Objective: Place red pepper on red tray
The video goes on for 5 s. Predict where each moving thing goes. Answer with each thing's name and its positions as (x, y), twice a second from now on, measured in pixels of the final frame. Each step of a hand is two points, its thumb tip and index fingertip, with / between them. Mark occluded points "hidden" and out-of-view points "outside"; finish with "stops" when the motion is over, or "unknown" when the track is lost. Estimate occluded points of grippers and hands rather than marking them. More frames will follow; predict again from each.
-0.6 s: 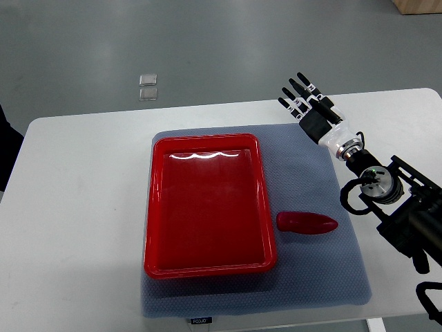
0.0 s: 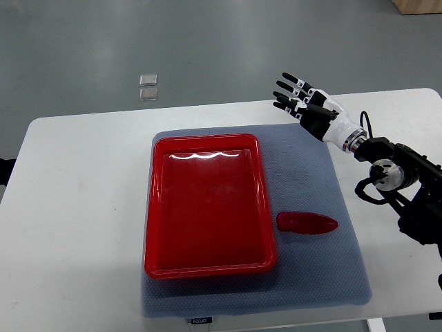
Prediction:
red pepper: (306, 223) (306, 223) (306, 223) (307, 218) (313, 194) (318, 169) (266, 180) (214, 191) (202, 191) stops
black and white robot hand: (296, 107)/(283, 74) (302, 155)/(282, 118) (308, 203)/(282, 163) (314, 236)/(284, 195) (318, 207)/(296, 178) (323, 178)/(308, 162) (272, 188)/(256, 172) (220, 198)/(205, 183) (219, 205)/(190, 167) (248, 136)/(228, 88) (305, 88)/(294, 54)

